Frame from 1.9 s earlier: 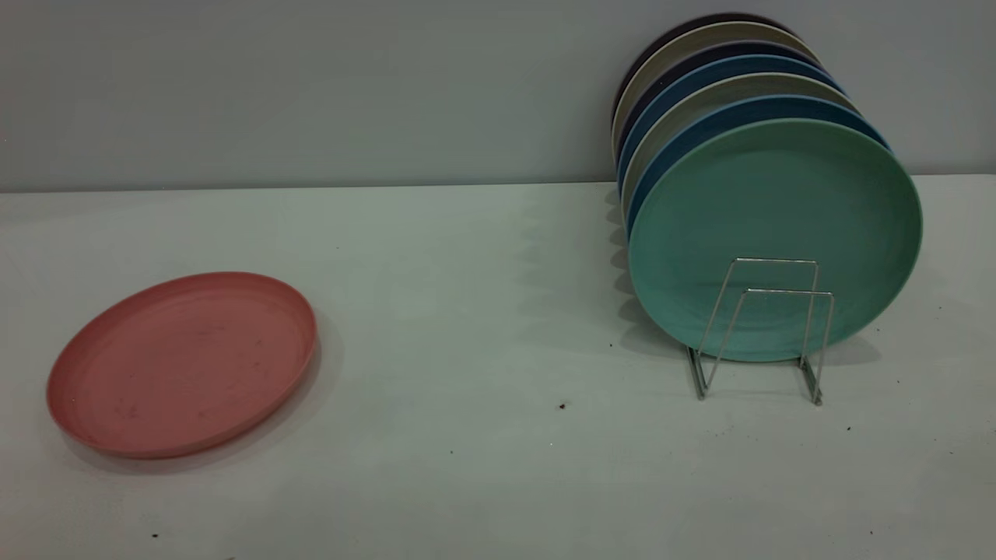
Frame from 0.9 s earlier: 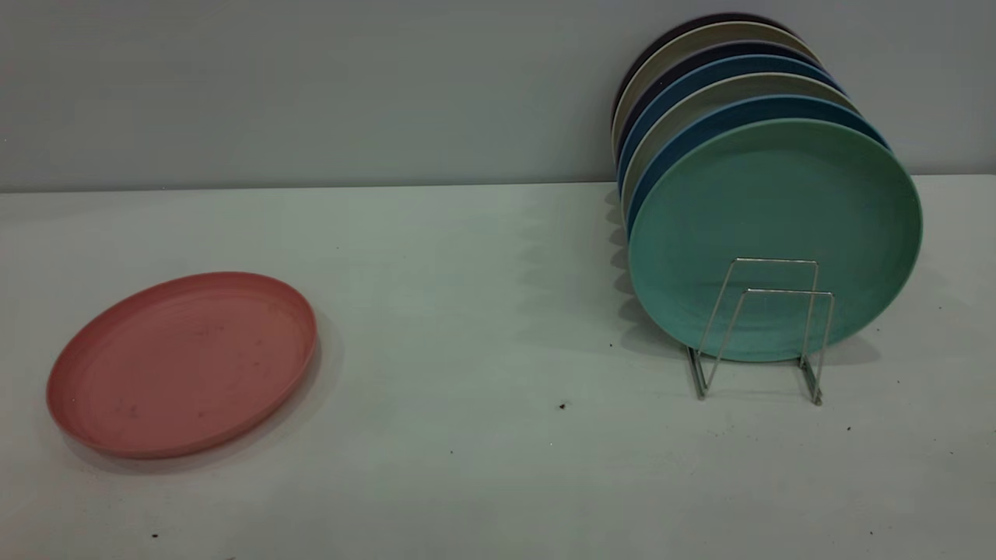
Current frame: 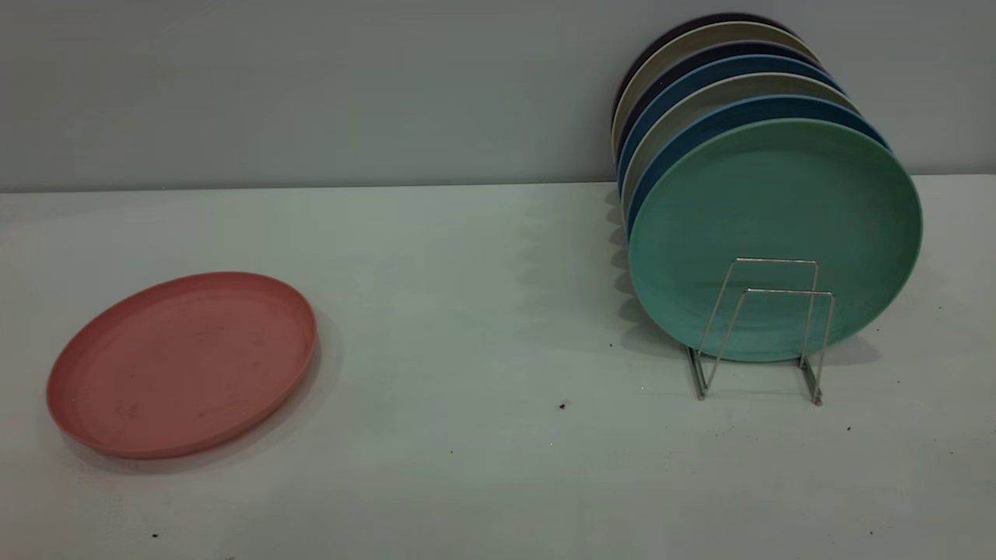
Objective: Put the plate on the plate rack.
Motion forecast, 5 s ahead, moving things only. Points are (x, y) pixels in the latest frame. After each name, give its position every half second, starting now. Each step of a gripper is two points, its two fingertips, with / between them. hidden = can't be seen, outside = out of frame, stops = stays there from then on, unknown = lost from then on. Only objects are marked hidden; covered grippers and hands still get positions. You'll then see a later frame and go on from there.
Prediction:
pink plate: (182, 364) (182, 364) (182, 364) (182, 364) (182, 364) (182, 364) (182, 364) (182, 364) (195, 343) (215, 288) (270, 263)
robot's left gripper: outside outside outside outside outside/(16, 293) outside/(30, 310) (27, 413)/(70, 373) (53, 431)/(89, 391) (84, 424)/(97, 408) (72, 365)/(73, 363) (173, 283)/(174, 282)
robot's right gripper: outside outside outside outside outside outside outside outside outside outside (941, 186)/(977, 203)

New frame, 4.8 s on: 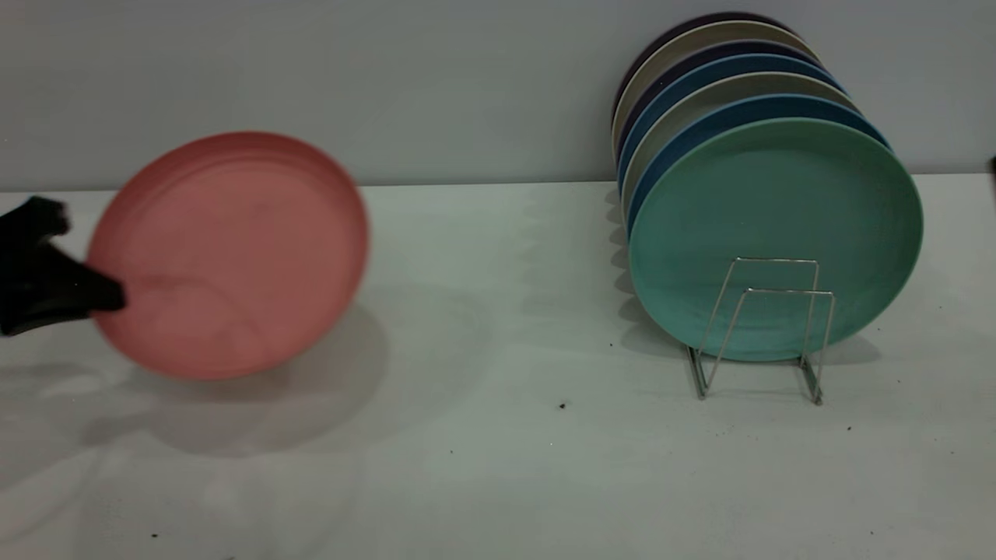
pink plate: (227, 255) (334, 274) (442, 293) (538, 299) (542, 306) (556, 302) (599, 308) (648, 317) (722, 322) (795, 304) (860, 232)
robot's left gripper: (109, 296)/(110, 295) (234, 279)/(235, 278) (347, 307)/(348, 306) (397, 310)/(398, 310) (427, 303)/(429, 302) (409, 304)/(411, 303) (488, 308)/(489, 307) (492, 293)/(495, 292) (371, 254)/(391, 234) (354, 274)/(376, 257) (350, 277)/(373, 260)
robot's right gripper: outside (850, 181)/(881, 202) (777, 231)/(806, 249) (733, 253)/(760, 272) (701, 283)/(731, 297) (710, 264)/(738, 281) (709, 262)/(737, 280) (710, 267)/(722, 275) (786, 279)/(798, 284) (815, 220)/(819, 208) (872, 150)/(872, 131)

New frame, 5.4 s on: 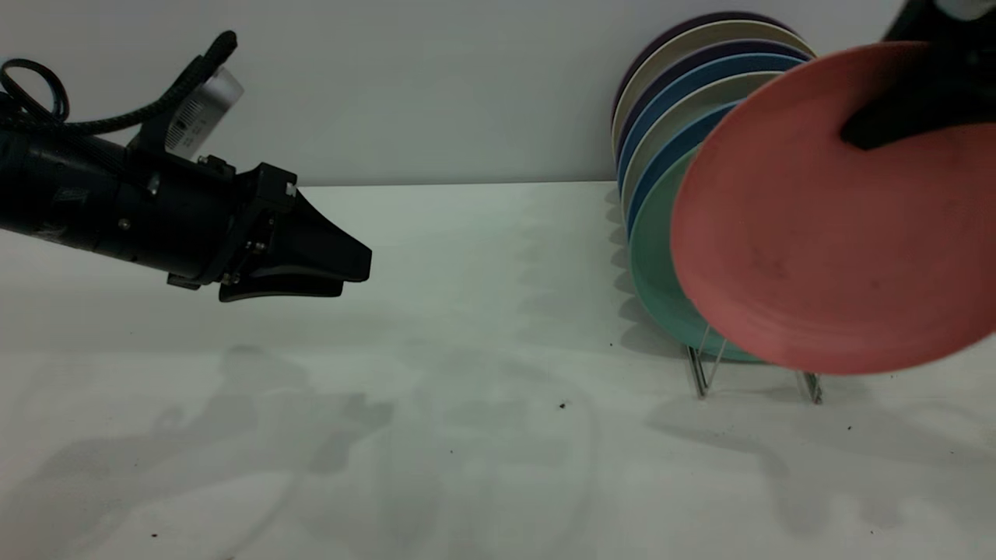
pink plate: (862, 207) (840, 149) (825, 142) (810, 148) (812, 193) (807, 243) (791, 269) stops
robot's left gripper: (342, 280)/(367, 265) (341, 281)/(365, 266) (339, 285)/(364, 271) (339, 285)/(364, 271) (339, 285)/(364, 271) (339, 285)/(364, 270) (307, 296)/(334, 281) (86, 316)/(127, 305) outside outside outside
robot's right gripper: (854, 134)/(849, 112) (829, 64)/(822, 42) (797, 43)/(791, 22) (788, 83)/(783, 63) (791, 95)/(785, 74) (789, 112)/(781, 82) (770, 66)/(786, 61) (919, 134)/(952, 138) outside outside outside

